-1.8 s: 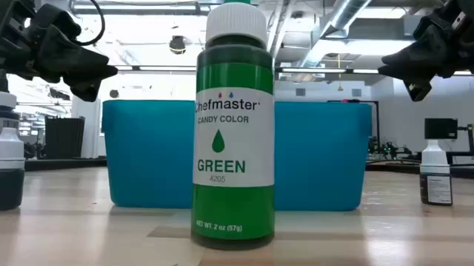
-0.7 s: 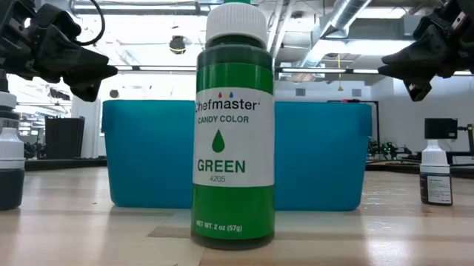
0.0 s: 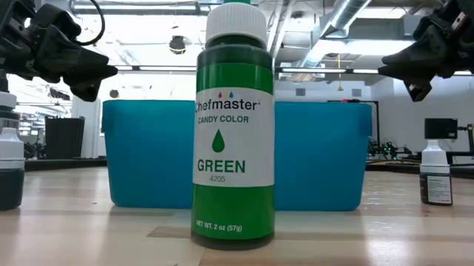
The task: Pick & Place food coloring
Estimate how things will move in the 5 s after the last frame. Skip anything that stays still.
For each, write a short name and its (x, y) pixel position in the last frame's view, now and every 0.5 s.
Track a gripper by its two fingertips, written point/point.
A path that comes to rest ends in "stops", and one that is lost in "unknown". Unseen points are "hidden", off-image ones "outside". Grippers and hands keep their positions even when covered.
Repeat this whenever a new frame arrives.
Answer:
robot's left gripper: (116, 71)/(108, 63) (117, 70)/(110, 62) (121, 45)/(114, 35) (98, 26)/(91, 13) (60, 37)/(52, 17) (44, 50)/(42, 34) (36, 29)/(28, 11) (56, 46)/(50, 32) (25, 34)/(25, 18) (1, 47)/(5, 20) outside
robot's right gripper: (380, 65)/(377, 73) (374, 74)/(372, 80) stops

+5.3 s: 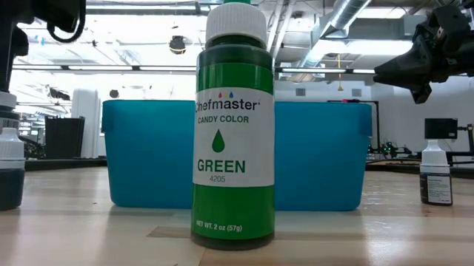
dark food coloring bottle with black tip: (2, 139) (2, 139) (2, 139) (6, 137) (17, 110) (79, 47) (130, 15) (153, 10) (177, 5) (187, 32) (197, 59)
robot's left gripper: (3, 96)/outside outside outside outside (4, 108)/(1, 104) (81, 35)/(85, 20) (140, 0)/outside outside (166, 9)/outside (178, 40)/(182, 30) (189, 54)/(193, 46)

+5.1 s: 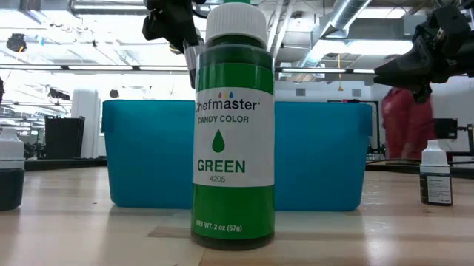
robot's left gripper: (189, 54)/(193, 46) (191, 58)/(196, 50) (194, 89)/(199, 84) (196, 99)/(201, 96) (193, 111)/(198, 109) (194, 131)/(199, 132) (195, 132)/(201, 133) (194, 132)/(201, 133) (192, 132)/(202, 134) (187, 115)/(195, 117) (182, 72)/(187, 72)
robot's right gripper: (374, 75)/(373, 81) (374, 78)/(373, 83) (375, 81)/(374, 86) stops

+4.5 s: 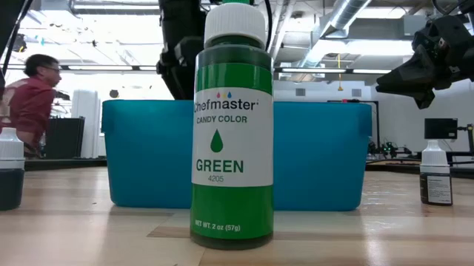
robot's left gripper: (187, 115)/(195, 117) (182, 72)/(187, 72) (183, 60)/(189, 58) (180, 49)/(187, 45) (170, 11)/(177, 2) outside (152, 0)/outside (140, 35)/(144, 20) (127, 66)/(130, 51) (122, 84)/(122, 69) (121, 79)/(118, 64)
robot's right gripper: (376, 84)/(375, 90) (376, 84)/(375, 90) (376, 84)/(375, 90) (376, 84)/(375, 90) (375, 79)/(374, 85) (374, 60)/(371, 65) (373, 64)/(370, 69) (370, 66)/(366, 71) (361, 57)/(357, 63) (368, 36)/(361, 43) (378, 20)/(371, 31)

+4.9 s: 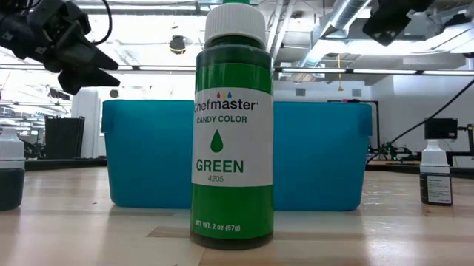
robot's left gripper: (120, 82)/(118, 68) (118, 80)/(115, 66) (115, 91)/(112, 80) (114, 92)/(112, 81) (114, 93)/(112, 82) (113, 96)/(110, 85) (112, 98)/(109, 88) stops
robot's right gripper: (374, 22)/(367, 32) (384, 29)/(378, 41) (379, 25)/(373, 37) (375, 34)/(370, 45) (364, 25)/(358, 42) (365, 24)/(355, 54) (351, 50)/(342, 82) (344, 85)/(343, 106) (346, 102)/(345, 119) (339, 125)/(337, 138) (338, 125)/(336, 136)

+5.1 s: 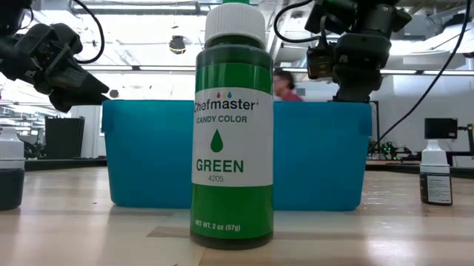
robot's right gripper: (338, 126)/(337, 136) (338, 128)/(338, 132) (335, 99)/(334, 104) (291, 5)/(289, 17) outside outside (237, 26)/(238, 36) (247, 71)/(249, 77) (242, 93)/(243, 98) (238, 109)/(240, 112) (233, 122)/(235, 124)

